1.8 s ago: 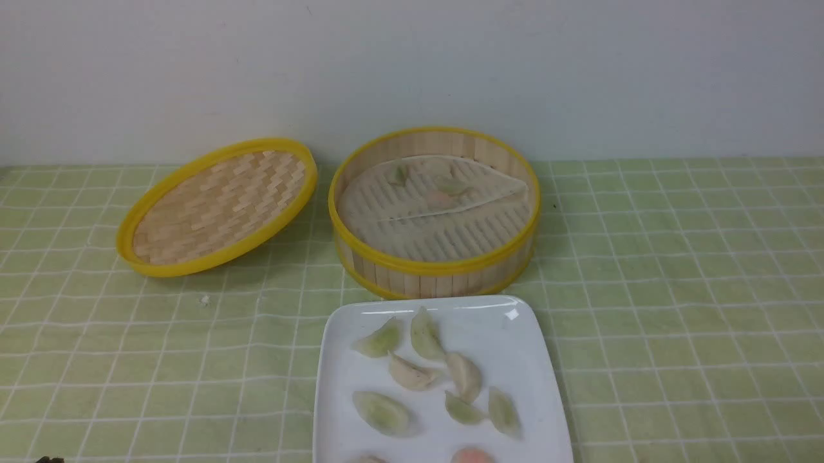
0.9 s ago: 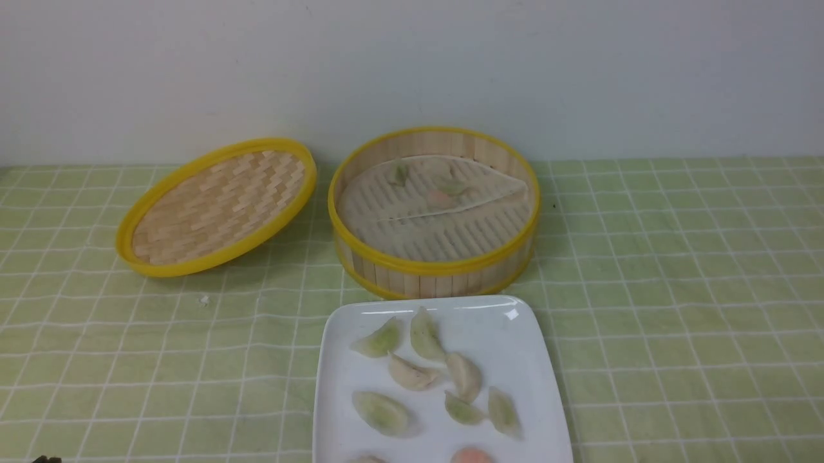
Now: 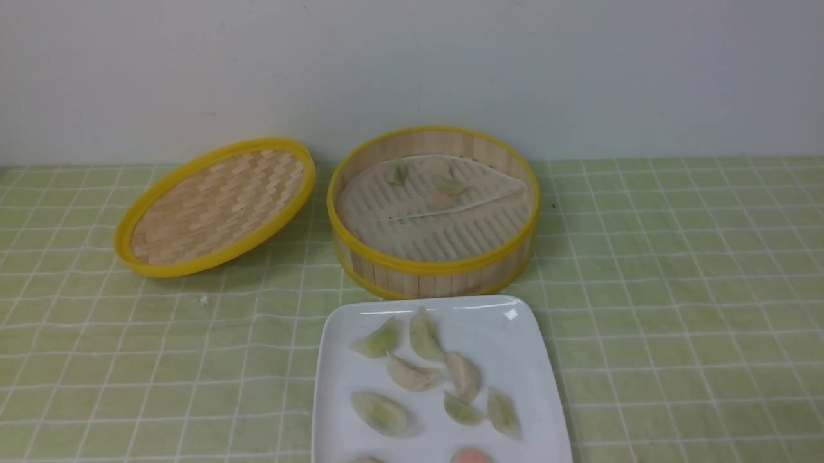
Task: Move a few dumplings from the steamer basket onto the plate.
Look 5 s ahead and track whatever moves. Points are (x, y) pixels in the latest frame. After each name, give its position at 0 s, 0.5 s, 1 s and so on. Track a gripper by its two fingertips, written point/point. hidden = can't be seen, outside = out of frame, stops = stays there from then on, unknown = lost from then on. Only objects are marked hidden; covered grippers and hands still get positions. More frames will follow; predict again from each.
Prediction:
small green dumpling: (399, 174) (399, 174) (399, 174) (399, 174) (399, 174) hidden hidden hidden (331, 212) (351, 389) (355, 386)
robot's left gripper: outside (33, 93)/(33, 93) (275, 117)/(275, 117) (358, 103)/(358, 103) (391, 146)/(406, 152) (391, 172)/(412, 180) (390, 145)/(402, 151) (355, 20)/(371, 26) (302, 302)/(319, 310) (347, 381)/(361, 390) (340, 361)/(370, 379)
robot's right gripper: outside outside outside (823, 280)/(823, 280) (805, 291)/(805, 291) (802, 304)/(802, 304) (801, 305)/(801, 305) (784, 310)/(784, 310) (785, 318)/(785, 318) (783, 318)/(783, 318) (786, 292)/(786, 292)

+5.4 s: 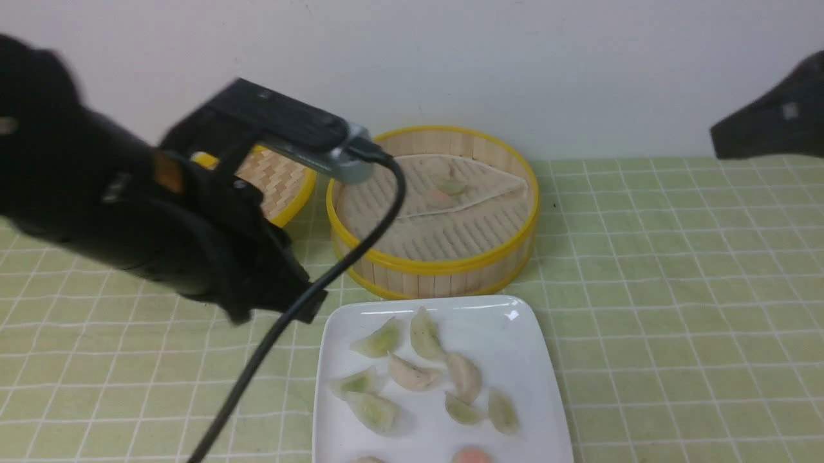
robot's left gripper: (302, 290)/(302, 290) (99, 411)/(99, 411) outside outside outside outside outside outside outside outside outside
robot's right gripper: (722, 143)/(722, 143) (539, 141)/(544, 139) (451, 177)/(476, 168) (434, 203)/(460, 193) (446, 205)/(451, 202) (451, 174)/(452, 174) (435, 194)/(455, 188) (437, 207)/(455, 194) (442, 190)/(446, 187) (443, 151)/(448, 149) (481, 282)/(486, 279)

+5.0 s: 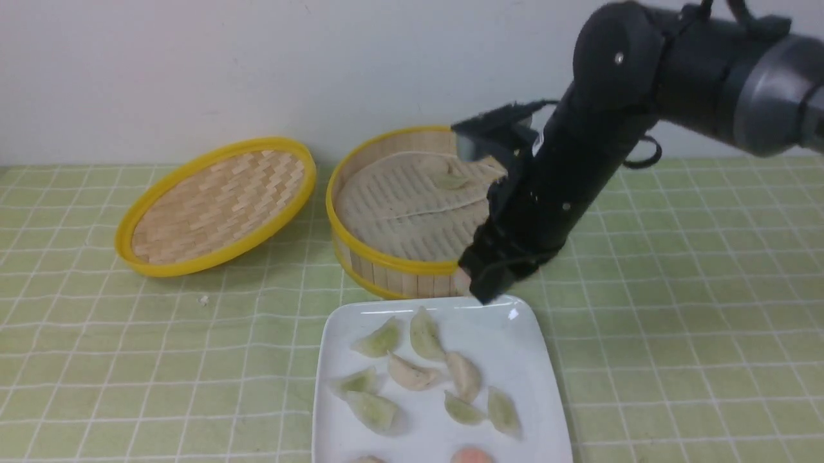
pink dumpling: hidden (484, 351) (471, 339) stops
robot's left gripper: outside outside outside outside outside outside outside outside (19, 423)/(19, 423) outside outside
robot's right gripper: (481, 282)/(486, 279) (493, 333)/(507, 327) (503, 263)/(519, 256) (771, 73)/(771, 73) outside outside outside stops

